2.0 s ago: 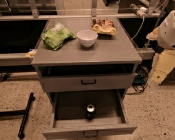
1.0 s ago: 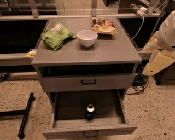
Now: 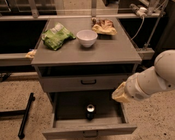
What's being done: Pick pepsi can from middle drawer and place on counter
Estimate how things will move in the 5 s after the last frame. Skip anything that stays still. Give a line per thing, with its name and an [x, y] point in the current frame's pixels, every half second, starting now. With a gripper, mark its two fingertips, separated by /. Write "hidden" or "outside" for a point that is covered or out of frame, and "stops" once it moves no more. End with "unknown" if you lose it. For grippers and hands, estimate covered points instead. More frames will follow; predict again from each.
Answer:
robot gripper: [113, 98]/[112, 95] [110, 99]/[110, 96] [107, 100]/[107, 97] [104, 100]/[104, 98] [104, 104]/[104, 101] [105, 107]/[105, 104] [105, 107]/[104, 105] [103, 108]/[102, 106] [102, 108]/[102, 106] [101, 109]/[101, 106] [100, 109]/[100, 106]

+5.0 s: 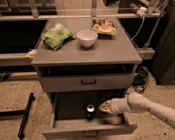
robot gripper: [100, 109]/[100, 106] [99, 112]/[100, 103] [97, 116]/[99, 100] [95, 116]/[97, 100] [92, 117]/[94, 100] [91, 118]/[92, 100] [89, 118]/[91, 101] [88, 114]/[90, 103] stops

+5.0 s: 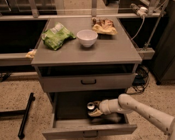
blue pepsi can: [91, 110] [94, 108] [97, 106] [98, 104] [101, 98] [106, 91] [115, 74] [121, 60] [119, 54] [115, 44] [113, 38]
robot gripper: [89, 114]/[91, 103] [92, 112]/[94, 101] [95, 111]/[97, 99] [95, 109]/[97, 96] [98, 103]/[101, 90] [103, 96]/[106, 82] [110, 78]/[115, 65] [116, 65]/[121, 49] [114, 59]/[120, 44] [111, 48]/[116, 34] [109, 41]/[114, 28]

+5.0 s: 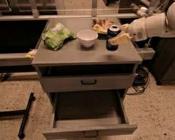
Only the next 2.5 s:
blue pepsi can: [113, 38] [114, 40] [114, 42] stops
robot gripper: [109, 41]/[114, 28] [109, 42]/[115, 31] [110, 43]/[115, 34] [109, 44]/[115, 35] [110, 45]/[115, 36] [109, 46]/[116, 36]

